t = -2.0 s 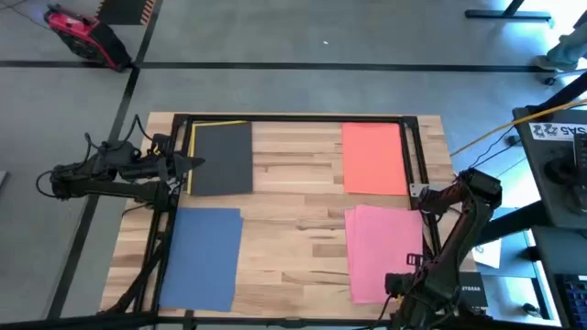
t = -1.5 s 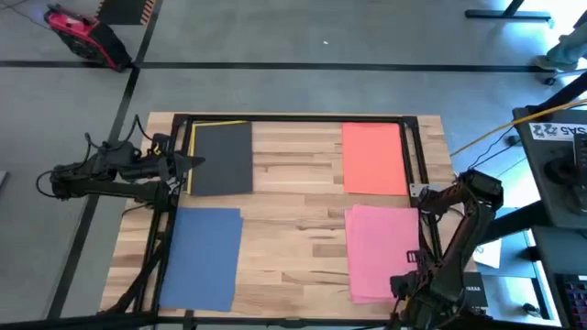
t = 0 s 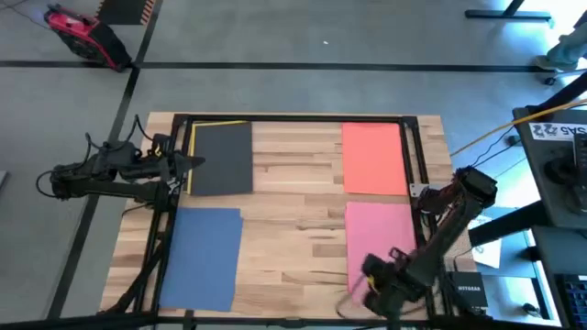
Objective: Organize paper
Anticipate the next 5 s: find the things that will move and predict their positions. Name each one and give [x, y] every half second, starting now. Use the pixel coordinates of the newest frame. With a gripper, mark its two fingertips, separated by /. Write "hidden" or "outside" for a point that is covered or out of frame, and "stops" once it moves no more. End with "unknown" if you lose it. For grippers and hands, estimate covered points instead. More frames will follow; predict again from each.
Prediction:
black paper sheet: [223, 159] [223, 159] [223, 159] [223, 159] [223, 159] [223, 159] [223, 159] [223, 159] [223, 159] [227, 161] [234, 166]
right gripper: [378, 284]/[382, 288] [336, 224]/[337, 227] [361, 203]/[362, 205] [362, 204]/[363, 207] [363, 205]/[364, 208] [363, 206]/[364, 209] [332, 190]/[333, 193] [276, 184]/[276, 188] [253, 189]/[253, 192] [250, 192]/[250, 196] [254, 195]/[254, 199]

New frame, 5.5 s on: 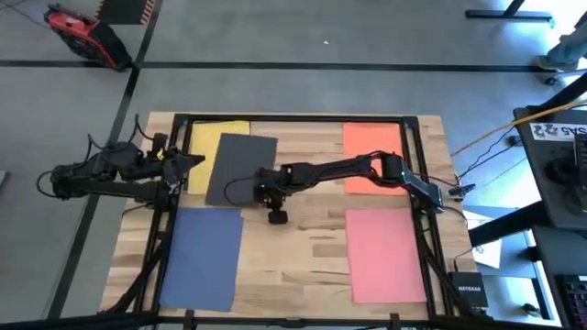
black paper sheet: [241, 171] [267, 205] [290, 234] [298, 239] [297, 246] [296, 245] [295, 245] [295, 245] [295, 245] [296, 249] [299, 254]
right gripper: [258, 199]/[258, 203] [276, 235]/[277, 239] [293, 266]/[295, 269] [305, 275]/[307, 278] [304, 281]/[306, 284] [302, 280]/[304, 283] [289, 256]/[291, 260] [281, 223]/[283, 227] [279, 203]/[280, 207] [280, 208]/[281, 212] [279, 214]/[280, 218]

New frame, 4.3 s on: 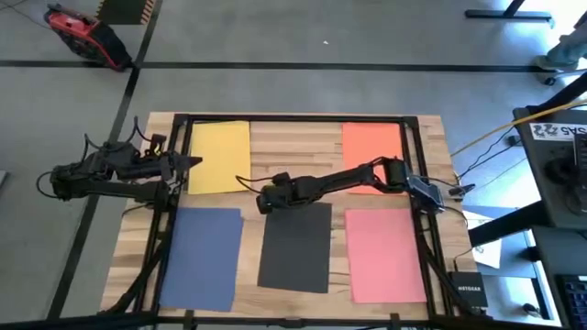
black paper sheet: [295, 245] [296, 256] [302, 252] [305, 253] [306, 253] [306, 253] [304, 253] [300, 254] stops
right gripper: [280, 204]/[281, 208] [280, 214]/[281, 218] [280, 214]/[281, 217] [284, 210]/[285, 214] [291, 228]/[292, 231] [294, 242]/[295, 245] [293, 243]/[294, 247] [292, 243]/[293, 247] [289, 243]/[290, 247] [275, 225]/[276, 229] [256, 192]/[257, 198]

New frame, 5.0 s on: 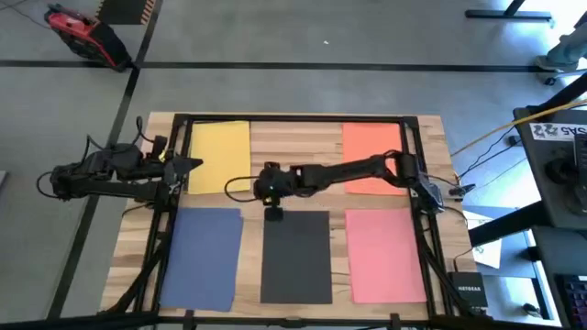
yellow paper sheet: [220, 157] [220, 157] [220, 157] [221, 157] [222, 157] [236, 157] [269, 158] [283, 161] [289, 164] [293, 168] [297, 169]
right gripper: [256, 192]/[257, 198] [250, 187]/[251, 196] [248, 185]/[249, 194] [239, 187]/[240, 193] [230, 188]/[231, 192] [232, 185]/[233, 187] [250, 176]/[251, 179] [260, 178]/[260, 180] [262, 178]/[263, 181] [265, 180]/[265, 183] [270, 184]/[271, 188]

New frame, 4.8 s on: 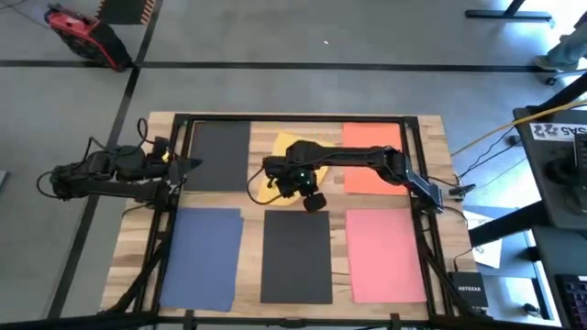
yellow paper sheet: [295, 171] [300, 167] [305, 163] stops
right gripper: [268, 184]/[269, 187] [273, 184]/[275, 189] [279, 183]/[280, 190] [293, 180]/[295, 186] [309, 176]/[311, 181] [326, 171]/[327, 176] [344, 163]/[346, 167] [331, 152]/[334, 155] [321, 142]/[323, 144] stops

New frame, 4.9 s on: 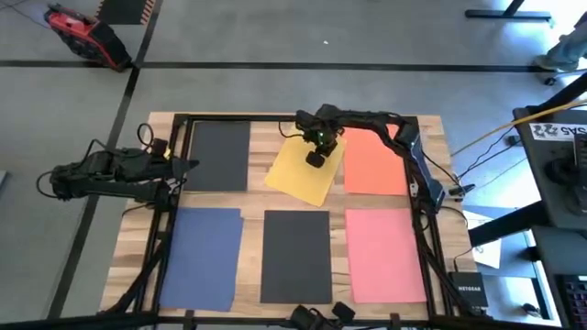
black paper sheet: [217, 156] [217, 156] [217, 156] [217, 156] [217, 156] [217, 156] [217, 156] [217, 156] [218, 156] [225, 167] [236, 192]
right gripper: [318, 141]/[321, 143] [313, 140]/[316, 142] [308, 139]/[311, 140] [283, 152]/[285, 155] [253, 170]/[254, 173] [245, 178]/[246, 182] [238, 186]/[238, 190] [238, 186]/[238, 190] [239, 186]/[239, 190] [243, 198]/[243, 201] [250, 224]/[251, 228]

